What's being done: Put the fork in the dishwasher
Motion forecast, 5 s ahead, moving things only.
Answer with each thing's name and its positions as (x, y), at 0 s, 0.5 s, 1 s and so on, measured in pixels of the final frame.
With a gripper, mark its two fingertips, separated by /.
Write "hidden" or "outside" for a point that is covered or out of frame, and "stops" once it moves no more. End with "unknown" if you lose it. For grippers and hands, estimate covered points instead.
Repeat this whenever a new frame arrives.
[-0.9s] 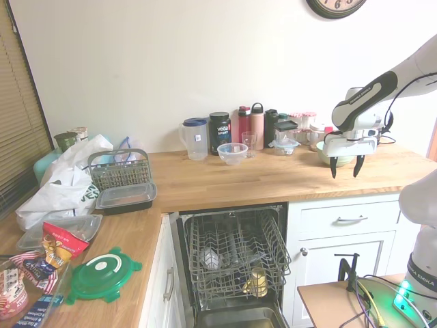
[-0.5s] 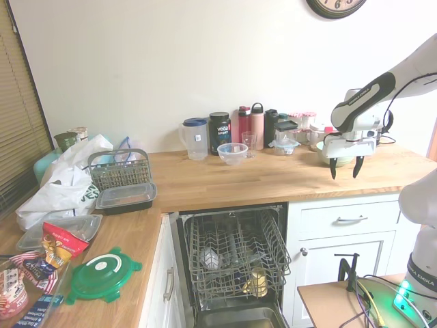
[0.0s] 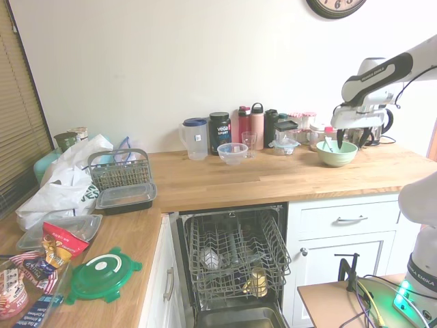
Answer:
metal fork with white handle: (332, 150) (332, 150) (332, 150) (332, 150) (332, 150) (332, 150) (332, 150) (334, 145) (328, 148) (316, 156) (299, 177)
white robot gripper with black fingers: (340, 148)/(360, 148) (337, 146)/(356, 145) (334, 144)/(351, 142) (332, 145)/(346, 144) (329, 148)/(341, 147) (328, 150)/(335, 149) (328, 150)/(332, 149) (331, 144)/(334, 143) (324, 145)/(328, 144) (311, 151)/(315, 150) (293, 173)/(297, 171)

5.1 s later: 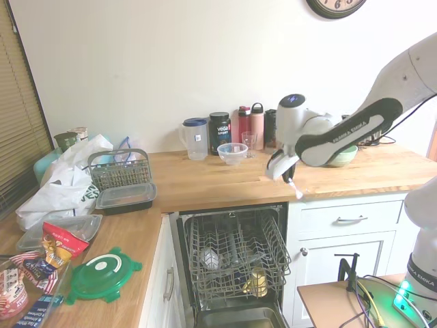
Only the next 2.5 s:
metal fork with white handle: (294, 187) (284, 205) (274, 227) (248, 242) (245, 244) (238, 256)
white robot gripper with black fingers: (287, 182)/(290, 180) (275, 198)/(278, 195) (264, 221)/(267, 217) (237, 234)/(239, 231) (235, 233)/(238, 229) (233, 235)/(240, 225)

